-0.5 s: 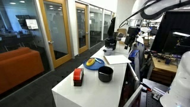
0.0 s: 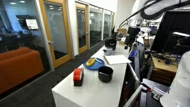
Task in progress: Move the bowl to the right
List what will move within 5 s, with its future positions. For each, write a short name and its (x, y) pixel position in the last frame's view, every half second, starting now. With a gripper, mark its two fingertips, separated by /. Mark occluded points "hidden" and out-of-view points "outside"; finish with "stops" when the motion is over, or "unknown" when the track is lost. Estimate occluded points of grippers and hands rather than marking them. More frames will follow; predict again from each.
black bowl: (106, 74) (106, 74) (106, 74) (106, 74) (106, 74) (106, 74) (106, 74) (106, 74) (106, 74) (106, 74) (108, 69)
robot gripper: (126, 49)/(130, 48) (122, 48)/(126, 46) (118, 46)/(123, 45) (115, 51)/(118, 49) (111, 56)/(114, 53) (108, 61)/(110, 57) (106, 65)/(109, 61) (107, 70)/(109, 65) (109, 71)/(110, 68) (109, 70)/(110, 69) (109, 64)/(109, 63)

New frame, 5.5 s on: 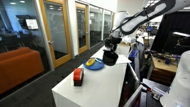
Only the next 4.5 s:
black bowl: (110, 58) (115, 53) (116, 51) (117, 54) (116, 57) (115, 59) (115, 61) stops
robot gripper: (112, 53)/(113, 53) (118, 50)/(119, 49) (119, 48)/(120, 47) (120, 51)/(121, 50) (119, 54)/(119, 53) (117, 56)/(118, 55) (117, 58)/(118, 56) (116, 58)/(119, 57) stops

